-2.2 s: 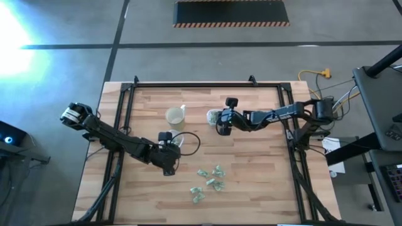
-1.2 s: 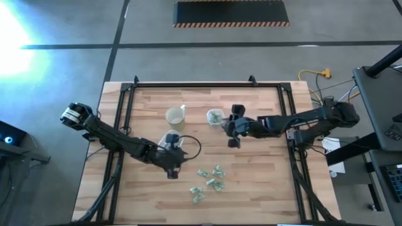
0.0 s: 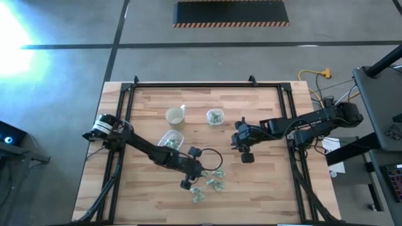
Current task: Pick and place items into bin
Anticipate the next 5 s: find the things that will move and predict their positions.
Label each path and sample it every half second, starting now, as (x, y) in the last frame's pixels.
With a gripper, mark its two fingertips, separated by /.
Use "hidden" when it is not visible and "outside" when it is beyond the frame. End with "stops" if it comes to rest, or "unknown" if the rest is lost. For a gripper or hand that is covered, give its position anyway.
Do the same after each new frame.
green wrapped candy: (203, 173) (203, 173) (202, 172) (198, 166) (184, 150) (175, 143) stops
robot's left gripper: (204, 171)/(203, 175) (201, 170)/(200, 174) (200, 170)/(199, 171) (202, 163)/(202, 163) (183, 152)/(183, 152) (167, 145)/(167, 145) (163, 144)/(163, 144) (163, 142)/(165, 146) stops
robot's right gripper: (232, 149)/(232, 146) (232, 149)/(232, 146) (232, 148)/(232, 146) (233, 149)/(232, 146) (232, 148)/(232, 146) (232, 148)/(232, 146) (231, 148)/(231, 146) (229, 155)/(228, 153) (230, 165)/(229, 164) (222, 177)/(220, 174) (215, 184)/(211, 180)

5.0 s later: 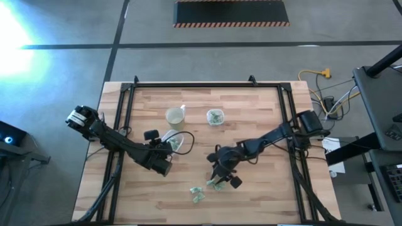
green wrapped candy: (211, 182) (211, 182) (211, 182) (211, 175) (212, 144) (215, 118) stops
robot's left gripper: (164, 143)/(166, 148) (164, 143)/(166, 148) (164, 143)/(166, 148) (164, 143)/(166, 148) (164, 143)/(166, 148) (165, 143)/(167, 148) (165, 143)/(167, 148) (165, 143)/(167, 148) (170, 143)/(172, 149) (189, 173)/(187, 179) (190, 179)/(188, 185)
robot's right gripper: (215, 184)/(211, 180) (214, 182)/(211, 179) (213, 182)/(212, 180) (212, 180)/(212, 180) (217, 140)/(217, 140) (218, 116)/(219, 116) (219, 117)/(219, 116) (222, 115)/(223, 110) (231, 123)/(232, 119) (234, 127)/(235, 123) (234, 130)/(234, 126)

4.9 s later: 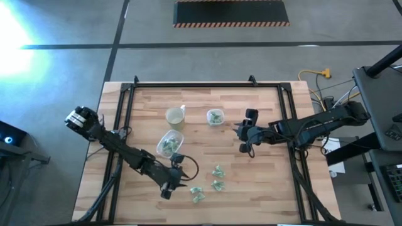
green wrapped candy: (196, 190) (196, 190) (196, 190) (198, 189) (200, 186) (199, 183) (190, 167) (182, 153) (176, 149) (171, 148) (170, 148)
robot's left gripper: (189, 179)/(187, 185) (193, 188)/(191, 193) (195, 188)/(193, 193) (197, 184)/(195, 190) (197, 185)/(197, 186) (199, 179)/(199, 179) (194, 164)/(194, 164) (177, 152)/(177, 152) (175, 150)/(175, 150) (164, 144)/(164, 144) (164, 145)/(164, 146)

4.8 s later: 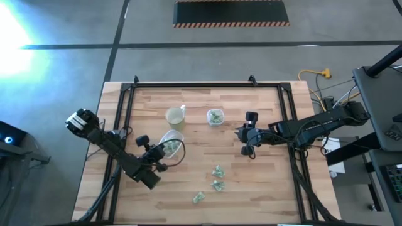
robot's left gripper: (164, 145)/(164, 145) (164, 142)/(166, 146) (170, 140)/(172, 146) stops
robot's right gripper: (236, 131)/(236, 129) (235, 133)/(236, 131) (232, 156)/(231, 154) (229, 163)/(228, 161) (220, 170)/(218, 164) (221, 171)/(219, 165) (220, 171)/(217, 165) (218, 166)/(218, 166) (216, 160)/(216, 160) (218, 171)/(217, 169) (218, 173)/(216, 168)

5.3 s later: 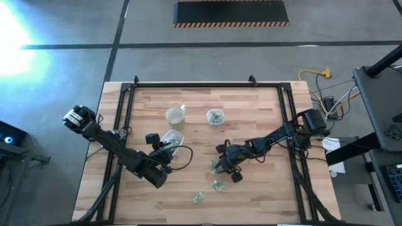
green wrapped candy: (216, 171) (215, 170) (214, 159) (212, 126) (214, 117) stops
robot's left gripper: (171, 143)/(174, 149) (171, 143)/(174, 149) (171, 143)/(174, 149) (172, 143)/(174, 149) (175, 146)/(177, 152) (176, 146)/(178, 152) (176, 146)/(178, 153) (176, 147)/(178, 153) (178, 150)/(180, 156) (188, 176)/(187, 183) (192, 191)/(190, 198)
robot's right gripper: (217, 173)/(215, 169) (216, 171)/(216, 171) (214, 162)/(214, 162) (214, 126)/(214, 126) (215, 115)/(215, 115) (215, 117)/(215, 117) (214, 118)/(214, 118) (215, 118)/(215, 116) (220, 126)/(221, 121) (227, 144)/(227, 139) (227, 144)/(227, 140)

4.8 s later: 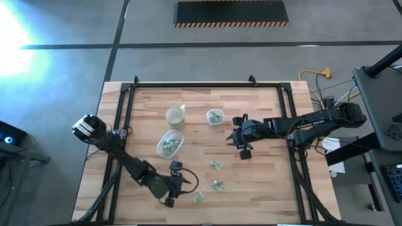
green wrapped candy: (199, 198) (199, 198) (199, 198) (200, 198) (200, 198) (201, 198) (202, 192) (199, 179) (185, 162) (173, 149) (170, 148)
robot's left gripper: (190, 183)/(189, 190) (195, 196)/(193, 202) (196, 197)/(193, 204) (198, 197)/(196, 203) (198, 197)/(196, 202) (198, 198)/(197, 200) (199, 196)/(199, 196) (197, 180)/(197, 180) (182, 166)/(182, 166) (170, 149)/(170, 149) (170, 147)/(170, 147)

